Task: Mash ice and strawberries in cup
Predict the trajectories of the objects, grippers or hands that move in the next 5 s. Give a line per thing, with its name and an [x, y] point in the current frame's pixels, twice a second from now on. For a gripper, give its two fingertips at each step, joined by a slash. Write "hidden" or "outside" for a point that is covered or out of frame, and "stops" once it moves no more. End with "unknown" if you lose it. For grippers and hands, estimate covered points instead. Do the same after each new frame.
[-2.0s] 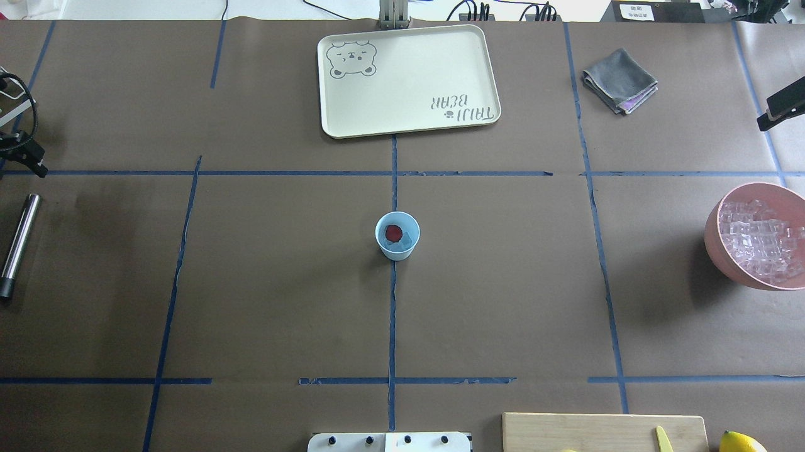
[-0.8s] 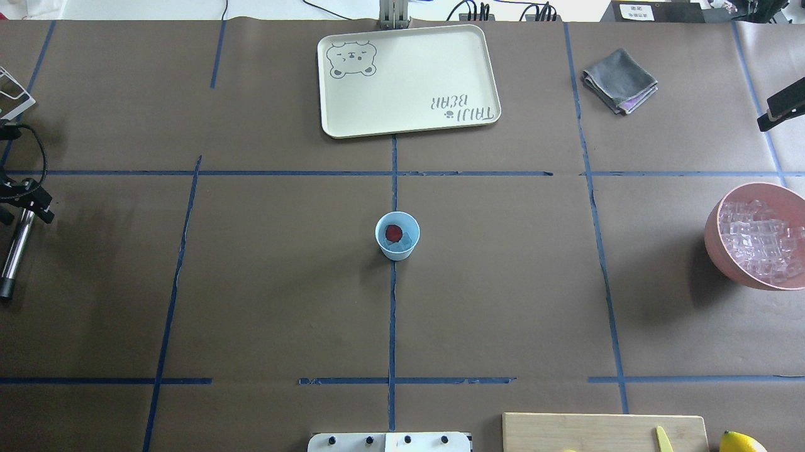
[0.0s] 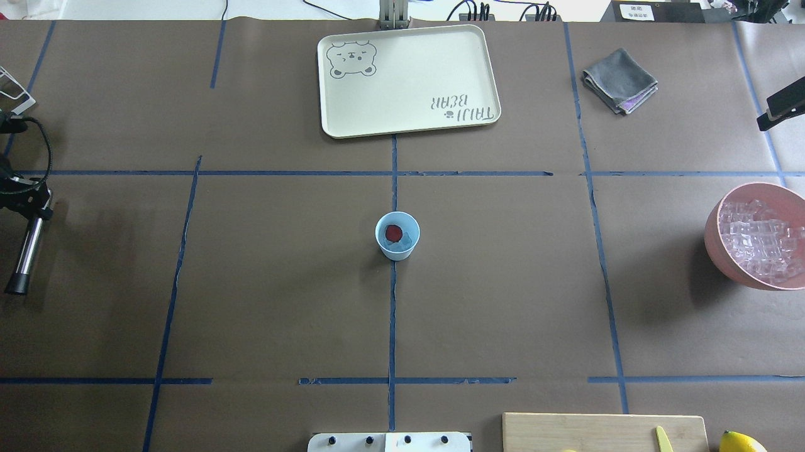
steel muddler with black tip: [30, 242] [92, 210] [221, 187] [317, 193] [403, 199] [406, 202] [406, 203] [406, 205] [406, 208] [378, 181] [299, 152]
robot's left gripper: [37, 219]/[51, 218] [99, 181]/[112, 182] [233, 159]/[246, 162] [351, 156]/[362, 165] [407, 172]/[419, 184] [412, 173]/[424, 187] [410, 175]/[421, 190] [405, 189]/[415, 202] [412, 181]/[422, 195] [382, 156]/[394, 170] [300, 127]/[312, 138]
robot's right gripper: [761, 126]/outside [761, 126]/outside [760, 126]/outside [761, 124]/outside [767, 120]/outside [770, 121]/outside [771, 121]/outside [771, 123]/outside [772, 125]/outside stops

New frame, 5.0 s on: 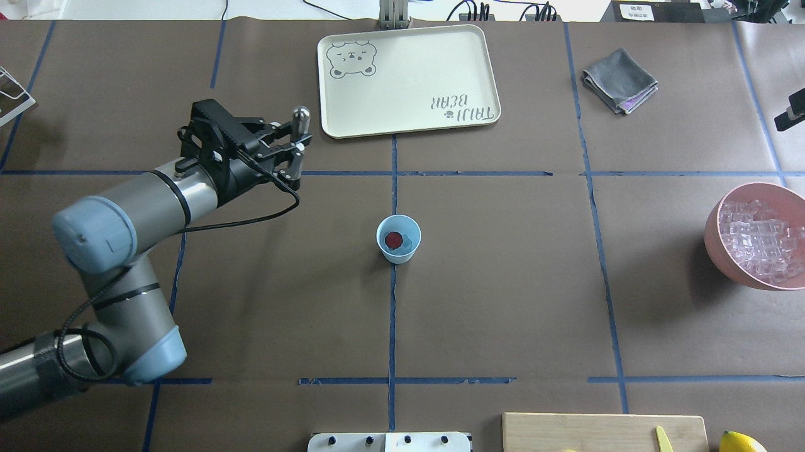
steel muddler with black tip: [297, 151] [143, 151] [50, 173] hidden [5, 271] [19, 268] [26, 268] stops
robot's left gripper: [296, 126]/[308, 137] [147, 105]/[160, 113] [25, 169]/[40, 172] outside/[2, 217] [6, 237]/[23, 239] [14, 238]/[36, 241] outside/[43, 219] outside outside outside outside
robot's right gripper: [779, 127]/outside [803, 136]/outside outside outside outside outside outside outside outside outside outside

